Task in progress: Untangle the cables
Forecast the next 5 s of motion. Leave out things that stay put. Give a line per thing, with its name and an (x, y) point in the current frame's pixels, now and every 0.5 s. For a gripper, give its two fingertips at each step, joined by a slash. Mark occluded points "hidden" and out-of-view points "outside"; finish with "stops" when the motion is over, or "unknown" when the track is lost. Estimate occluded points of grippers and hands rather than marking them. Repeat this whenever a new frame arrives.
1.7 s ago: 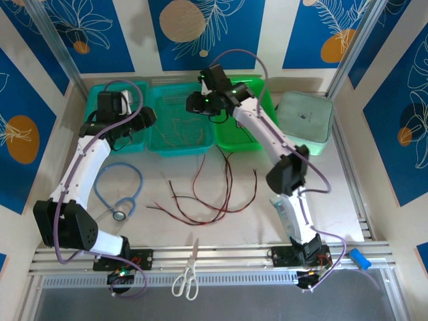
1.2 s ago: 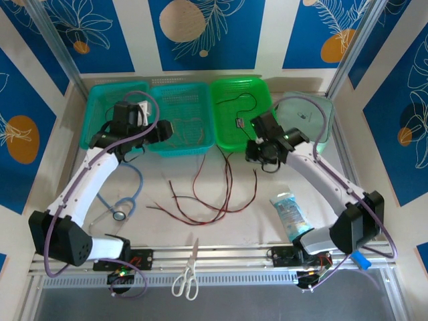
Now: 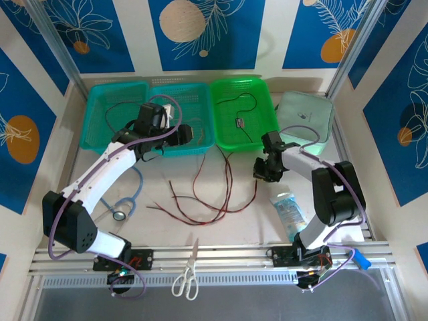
red cable: (221, 195) (221, 195) (221, 195) (221, 195) (221, 195) (221, 195) (223, 193) (228, 183) (228, 177) (226, 176) (225, 177)
black cable: (224, 201) (224, 201) (224, 201) (224, 201) (224, 201) (224, 201) (226, 199) (232, 188) (233, 180) (232, 178) (230, 178)
robot's left gripper: (172, 137)/(189, 134) (172, 137)/(189, 134) (174, 136)/(191, 133) (181, 136)/(198, 133) (181, 136)/(198, 133) (181, 136)/(198, 134) (182, 138)/(199, 135) (208, 139)/(221, 139) (227, 141)/(236, 141) (239, 143)/(244, 142) (241, 144)/(245, 143)
robot's right gripper: (258, 177)/(260, 178) (256, 178)/(258, 179) (257, 174)/(257, 174) (258, 178)/(261, 179) (255, 180)/(258, 181) (257, 181)/(258, 181) (261, 175)/(262, 175) (261, 154)/(262, 154) (253, 140)/(253, 140) (249, 139)/(249, 139) (246, 138)/(246, 138)

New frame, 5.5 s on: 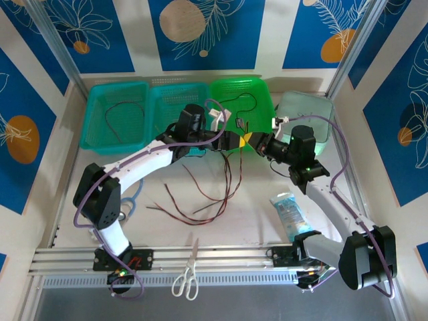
red cable: (224, 177) (224, 176) (223, 176) (221, 160) (217, 139) (205, 124) (172, 132) (142, 126) (117, 96) (93, 65) (99, 85)
black cable: (230, 178) (231, 178) (231, 179) (241, 163) (253, 144) (268, 130) (307, 138) (326, 142) (310, 133) (294, 123) (281, 104)
robot's left gripper: (241, 145)/(245, 144) (242, 143)/(244, 143) (243, 143)/(243, 143) (241, 142)/(241, 142) (212, 123)/(213, 123) (159, 109)/(160, 109) (121, 110)/(121, 110) (108, 104)/(108, 104) (75, 43)/(75, 43) (45, 3)/(45, 2) (52, 26)/(52, 25)
robot's right gripper: (246, 137)/(246, 137) (245, 136)/(246, 136) (246, 136)/(246, 136) (258, 133)/(258, 133) (288, 130)/(288, 130) (317, 124)/(317, 124) (342, 124)/(342, 124) (345, 120)/(345, 121) (334, 97)/(334, 97) (325, 97)/(326, 97) (313, 82)/(313, 82)

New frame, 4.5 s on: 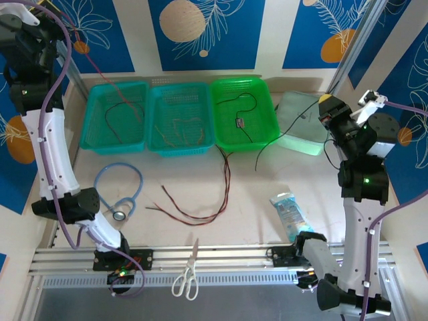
red cable: (93, 65) (99, 85) (103, 98) (97, 80) (91, 62) (108, 83) (117, 112) (117, 126) (117, 129) stops
black cable: (294, 123) (281, 104) (271, 89) (270, 87) (269, 86) (269, 88) (263, 85) (256, 77) (252, 73) (246, 90) (241, 108)
robot's left gripper: (45, 3)/(45, 3) (53, 27)/(53, 27) (93, 79)/(94, 79) (64, 29)/(64, 29) (51, 15)/(52, 15) (67, 41)/(67, 41) (96, 95)/(96, 94) (109, 119)/(110, 119) (107, 124)/(120, 116) (90, 98)/(112, 90) (96, 104)/(117, 96)
robot's right gripper: (325, 97)/(325, 97) (313, 81)/(313, 81) (299, 45)/(299, 45) (292, 50)/(292, 50) (297, 50)/(297, 50) (297, 54)/(297, 54) (288, 49)/(288, 49) (270, 40)/(270, 40) (269, 38)/(269, 38) (259, 71)/(259, 71) (247, 109)/(247, 109)

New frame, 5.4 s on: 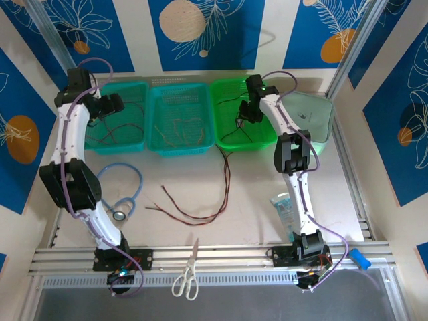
black cable: (237, 122) (235, 117) (233, 112) stops
robot's left gripper: (98, 116)/(118, 107) (87, 122)/(106, 114) (79, 137)/(98, 131) (76, 133)/(96, 128) (72, 138)/(91, 131) (78, 137)/(92, 129) (80, 137)/(91, 130) (79, 136)/(92, 129) (83, 129)/(95, 122) (103, 124)/(110, 121) (130, 122)/(131, 122)
robot's right gripper: (243, 119)/(247, 121) (247, 110)/(257, 113) (244, 115)/(255, 118) (242, 103)/(253, 106) (241, 108)/(252, 110) (241, 108)/(251, 110) (239, 107)/(250, 109) (239, 107)/(249, 109) (238, 107)/(249, 109) (239, 107)/(249, 109) (241, 117)/(251, 119)

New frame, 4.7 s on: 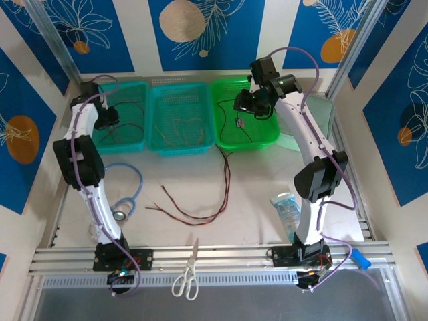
robot's left gripper: (114, 124)/(117, 123) (134, 126)/(134, 126) (124, 127)/(137, 123) (101, 103)/(122, 99) (122, 124)/(142, 121) (131, 164)/(149, 159) (127, 176)/(143, 167) (125, 180)/(141, 170) (126, 179)/(141, 170) (126, 179)/(141, 170) (131, 168)/(143, 158)
robot's right gripper: (238, 108)/(249, 110) (245, 117)/(254, 119) (249, 119)/(259, 121) (248, 146)/(258, 149) (233, 179)/(242, 182) (202, 194)/(210, 193) (176, 192)/(181, 189) (173, 193)/(174, 191) (171, 198)/(175, 195) (172, 197)/(172, 197) (173, 182)/(173, 182)

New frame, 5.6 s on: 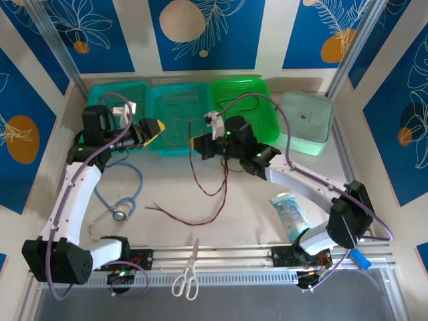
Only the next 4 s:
red and black cable pair: (205, 170) (207, 165) (210, 160) (211, 158) (211, 158) (213, 154) (204, 152) (191, 145) (187, 142)
robot's left gripper: (157, 134)/(164, 127) (190, 123)/(193, 120) (199, 121)/(201, 120) (200, 122)/(201, 120) (201, 122)/(201, 121) (201, 121)/(201, 121) (186, 113)/(187, 113) (169, 107)/(170, 107) (173, 110)/(173, 110)
robot's right gripper: (192, 141)/(192, 141) (204, 127)/(204, 127) (203, 128)/(204, 128) (204, 127)/(205, 127) (204, 128)/(204, 128) (207, 125)/(207, 125) (237, 112)/(237, 112) (245, 107)/(249, 108) (187, 112)/(193, 112)

